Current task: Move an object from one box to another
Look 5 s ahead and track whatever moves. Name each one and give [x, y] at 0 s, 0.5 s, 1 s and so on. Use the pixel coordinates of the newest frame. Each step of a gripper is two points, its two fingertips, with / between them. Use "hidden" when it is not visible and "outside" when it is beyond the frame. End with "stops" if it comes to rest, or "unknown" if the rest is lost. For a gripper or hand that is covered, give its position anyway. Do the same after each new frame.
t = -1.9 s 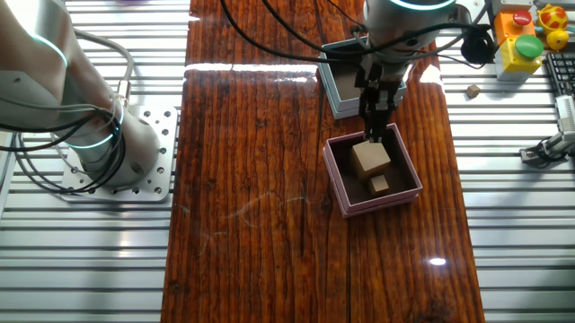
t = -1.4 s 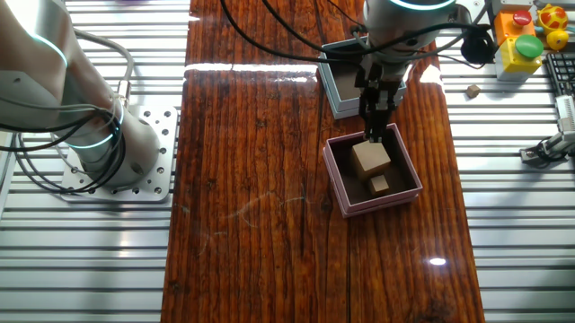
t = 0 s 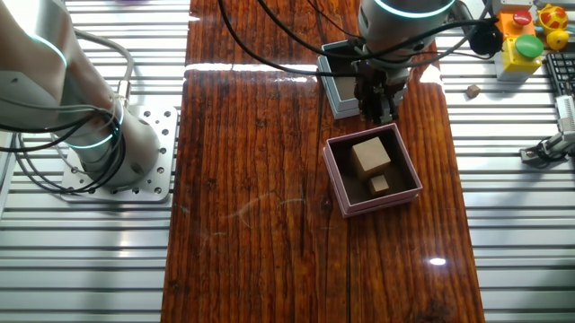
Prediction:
gripper: [365, 116]/[367, 121] [365, 117]/[367, 120] [365, 117]/[367, 120] [365, 117]/[367, 120] [366, 117]/[367, 120] [385, 140]/[388, 148] [381, 138]/[393, 163] [380, 140]/[393, 166] [379, 141]/[392, 167] [381, 138]/[396, 163] [382, 138]/[396, 163]

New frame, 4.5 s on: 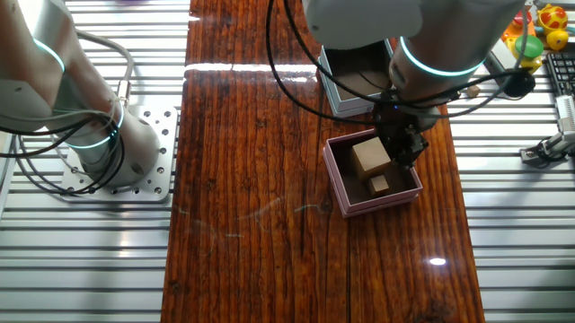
large wooden cube: [370, 159] [370, 159] [370, 159] [370, 159] [370, 159] [370, 159] [370, 159] [370, 159] [370, 149] [372, 133] [374, 117]
gripper: [381, 137]/[395, 163] [382, 137]/[396, 163] [381, 137]/[395, 163] [380, 143]/[395, 168] [378, 146]/[393, 171] [374, 142]/[388, 166] [372, 142]/[386, 167] [368, 143]/[381, 167] [368, 145]/[381, 169] [371, 141]/[383, 164] [376, 115]/[389, 140]

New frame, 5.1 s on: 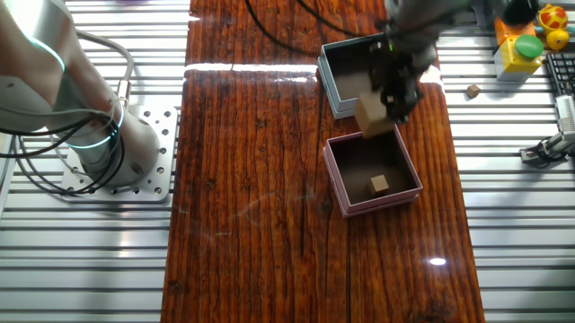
large wooden cube: [375, 114] [377, 104] [379, 93] [379, 86] [378, 78] [375, 73] [374, 72] [373, 76] [372, 80] [373, 85] [374, 88]
gripper: [377, 95]/[388, 120] [384, 77]/[394, 101] [382, 77]/[395, 101] [381, 77]/[394, 101] [382, 66]/[392, 89] [379, 55]/[388, 77] [376, 59]/[384, 80] [374, 67]/[382, 87] stops

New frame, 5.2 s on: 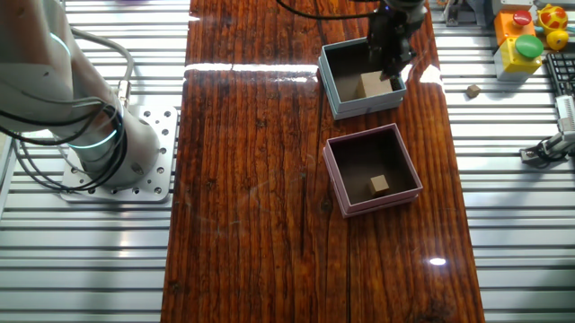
gripper: [374, 61]/[386, 82] [382, 82]/[390, 95] [386, 94]/[386, 94] [383, 104]/[383, 104] [382, 131]/[382, 131] [383, 141]/[383, 141] [385, 141]/[385, 141] [385, 141]/[385, 141] [383, 149]/[383, 149] stops

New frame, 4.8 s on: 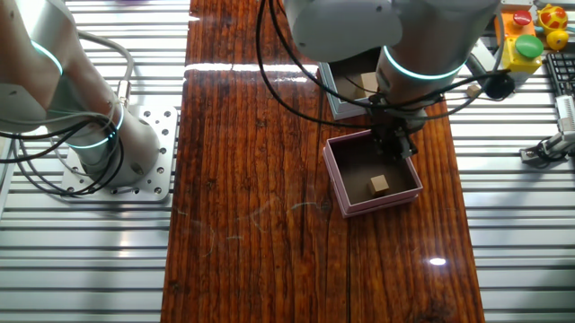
gripper: [382, 152]/[382, 152] [382, 153]/[382, 153] [382, 153]/[382, 153] [383, 153]/[383, 153] [381, 152]/[381, 152] [378, 153]/[378, 153] [376, 159]/[376, 159] [379, 164]/[386, 177] [383, 176]/[392, 193] stops

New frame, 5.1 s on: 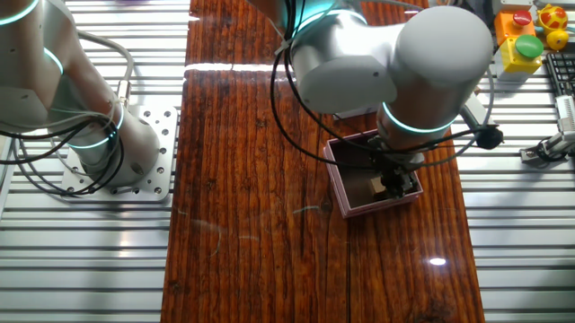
small wooden cube: [378, 187] [378, 186] [378, 184] [385, 151] [394, 106] [394, 69] [394, 66] [391, 66] [389, 67] [388, 67] [374, 63]
gripper: [380, 176]/[389, 192] [380, 177]/[388, 192] [383, 176]/[389, 187] [392, 147]/[397, 158] [403, 95]/[407, 107] [402, 62]/[406, 73] [401, 60]/[404, 71] [397, 60]/[400, 71] [395, 62]/[400, 72] [394, 62]/[400, 72] [377, 56]/[383, 65]

